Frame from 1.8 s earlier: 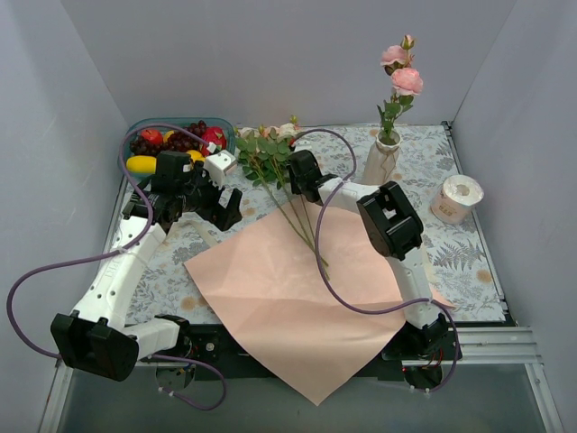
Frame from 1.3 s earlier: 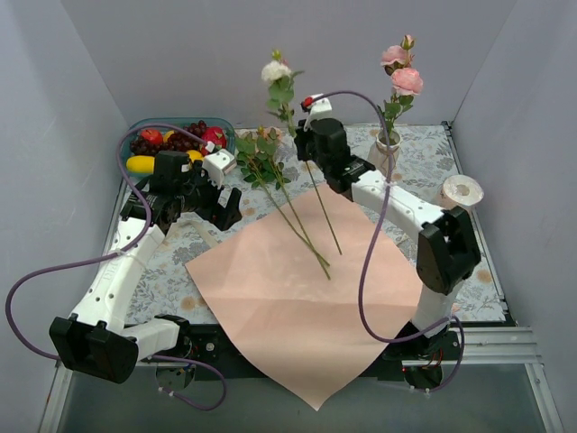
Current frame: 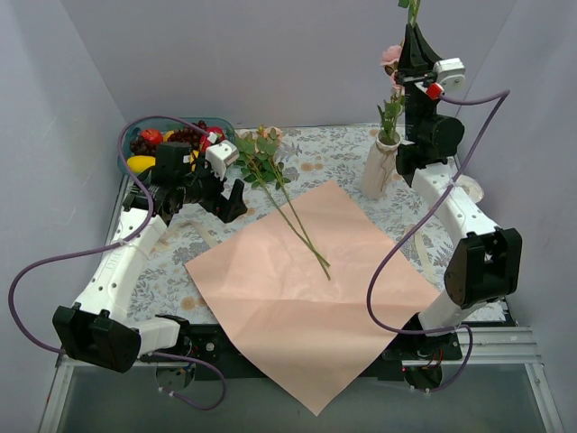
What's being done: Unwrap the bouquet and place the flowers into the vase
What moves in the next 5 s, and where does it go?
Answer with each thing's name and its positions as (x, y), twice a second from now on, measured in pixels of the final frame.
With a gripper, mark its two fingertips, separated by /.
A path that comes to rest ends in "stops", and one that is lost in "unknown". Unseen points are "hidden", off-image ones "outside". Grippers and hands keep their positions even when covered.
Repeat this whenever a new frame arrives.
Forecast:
cream rose stem: (408, 23) (404, 56) (357, 61) (354, 66) stops
white rose stem: (268, 181) (268, 181) (268, 181) (268, 181) (268, 181) (268, 181) (264, 179) (266, 139) (270, 30) hidden hidden
robot's left gripper: (224, 189)/(247, 209) (223, 190)/(247, 210) (223, 187)/(246, 208) (220, 186)/(244, 207) (218, 185)/(243, 206) (217, 186)/(241, 207) (216, 187)/(240, 208) (215, 185)/(240, 206) (213, 181)/(239, 203) (213, 181)/(239, 203) (219, 178)/(243, 199)
robot's right gripper: (413, 23)/(413, 23) (391, 52)/(419, 49) (381, 70)/(423, 68) (291, 145)/(316, 130) (271, 201)/(285, 190) (263, 199)/(274, 191) (266, 197)/(266, 197) (268, 158)/(268, 158) (304, 64)/(304, 64) (413, 10)/(413, 10) (403, 16)/(403, 16)

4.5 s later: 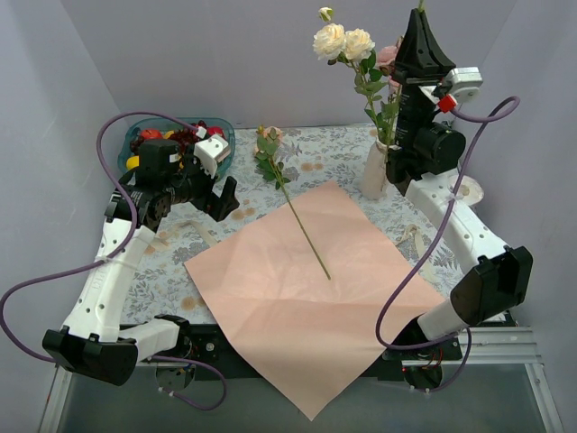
white rose stem: hidden hidden hidden hidden (388, 8) (360, 27) (350, 29) stops
robot's left gripper: (213, 181)/(239, 203) (220, 176)/(244, 197) (223, 165)/(247, 185) (225, 164)/(248, 182) (225, 164)/(248, 183) (223, 165)/(246, 185) (226, 166)/(249, 186) (263, 114)/(288, 122) (313, 110)/(334, 115) (340, 92)/(361, 103) (341, 86)/(364, 99)
robot's right gripper: (420, 8)/(420, 8) (397, 18)/(397, 18) (387, 13)/(387, 13) (395, 19)/(395, 19) (389, 42)/(398, 42) (397, 32)/(424, 31) (427, 17)/(448, 18) (419, 24)/(444, 22) (456, 76)/(456, 76) (446, 92)/(446, 92) (410, 103)/(410, 103)

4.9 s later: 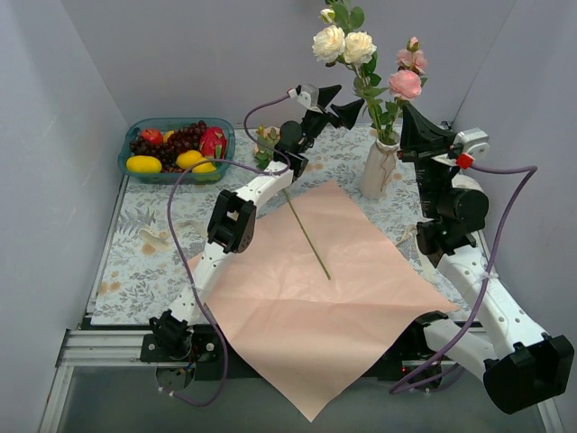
cream rose stem: (355, 69) (355, 69) (354, 69) (350, 70) (352, 67) (354, 68) (353, 73) (345, 76) (338, 80) (335, 81) (354, 83)
white rose stem: (350, 29) (350, 29) (350, 29) (350, 29) (351, 29) (349, 29) (341, 33) (333, 37) (324, 40) (314, 45) (343, 40)
pink rose stem: (400, 95) (400, 95) (400, 95) (400, 95) (400, 95) (400, 95) (399, 95) (393, 93) (387, 92) (385, 91) (400, 96)
robot's left gripper: (341, 87)/(364, 99) (353, 92)/(373, 111) (339, 111)/(359, 127) (294, 105)/(317, 119) (296, 118)/(316, 135) (295, 116)/(315, 135) (293, 120)/(313, 139) (293, 121)/(312, 140) (291, 121)/(310, 139) (292, 119)/(311, 138) (303, 105)/(323, 124)
robot's right gripper: (408, 103)/(408, 103) (414, 101)/(414, 101) (381, 100)/(390, 100) (382, 67)/(409, 71) (360, 130)/(389, 125) (350, 153)/(376, 142) (367, 160)/(397, 149) (377, 144)/(409, 138) (375, 146)/(404, 141) (379, 142)/(391, 139) (385, 148)/(403, 147)

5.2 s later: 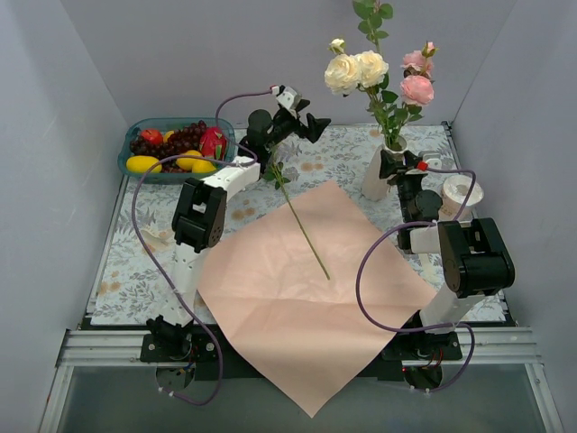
cream rose stem: (365, 88) (353, 103) (350, 103) (349, 100) (349, 97) (340, 98) (347, 99) (351, 94) stops
white rose stem: (375, 31) (319, 45) (326, 45) (343, 51) (364, 59) (366, 62) (373, 64) stops
white ceramic vase: (383, 170) (365, 176) (364, 176) (363, 176) (363, 176) (366, 175) (373, 177) stops
pink rose stem: (409, 99) (382, 102) (378, 102) (379, 101) (381, 99) (385, 102) (393, 105) stops
robot's left gripper: (309, 102)/(330, 119) (313, 82)/(338, 93) (323, 65)/(350, 83) (352, 77)/(374, 105) (285, 83)/(312, 103) (248, 95)/(277, 113) (242, 106)/(271, 126) (238, 104)/(268, 125) (227, 114)/(258, 132) (197, 134)/(231, 147) (184, 165)/(217, 175)
robot's right gripper: (384, 151)/(402, 150) (366, 157)/(382, 152) (363, 157)/(378, 151) (363, 156)/(378, 150) (364, 155)/(380, 149) (366, 156)/(384, 152) (372, 160)/(392, 156) (374, 156)/(403, 150) (368, 169)/(396, 161) (275, 192)/(296, 177) (270, 199)/(285, 191)

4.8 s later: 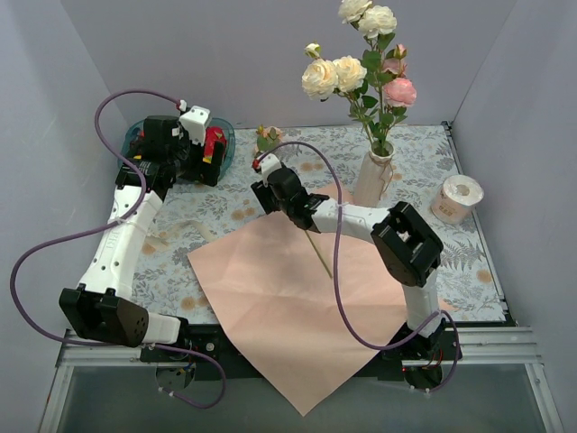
peach rose stem: (283, 181) (283, 181) (281, 181) (278, 179) (278, 179) (279, 179) (279, 179) (279, 179) (279, 179) (276, 181) (238, 128)
robot's left gripper: (186, 160)/(220, 171) (185, 168)/(218, 179) (186, 167)/(219, 179) (183, 167)/(217, 180) (185, 172)/(218, 184) (183, 165)/(216, 178) (181, 170)/(214, 184) (185, 172)/(217, 186) (186, 171)/(217, 184) (182, 164)/(215, 178) (154, 145)/(195, 155)
robot's right gripper: (264, 197)/(280, 186) (277, 195)/(290, 189) (279, 200)/(287, 196) (274, 195)/(287, 190) (277, 194)/(284, 191) (276, 198)/(283, 195) (273, 195)/(283, 190) (275, 180)/(289, 176) (277, 185)/(283, 183) (279, 188)/(279, 188) (248, 150)/(248, 150)

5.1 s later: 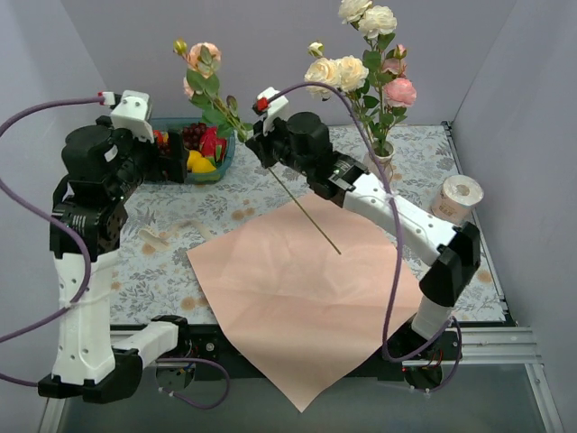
peach rose stem: (231, 118) (326, 42) (456, 11) (459, 15) (456, 22) (449, 31) (443, 40) (470, 50) (444, 55) (426, 78) (418, 98)
robot's left gripper: (144, 141)/(187, 149) (115, 144)/(166, 150) (136, 151)/(182, 160) (151, 144)/(193, 155) (157, 138)/(198, 150) (165, 136)/(204, 148) (164, 139)/(204, 151) (161, 139)/(201, 152) (163, 144)/(203, 156) stops
robot's right gripper: (248, 141)/(248, 141) (303, 60)/(303, 60) (465, 6)/(465, 6) (459, 15)/(459, 15) (447, 25)/(447, 25) (421, 35)/(421, 35) (403, 76)/(403, 76) (405, 81)/(447, 86) (380, 81)/(418, 78) (367, 117)/(406, 110) (349, 181)/(381, 174)

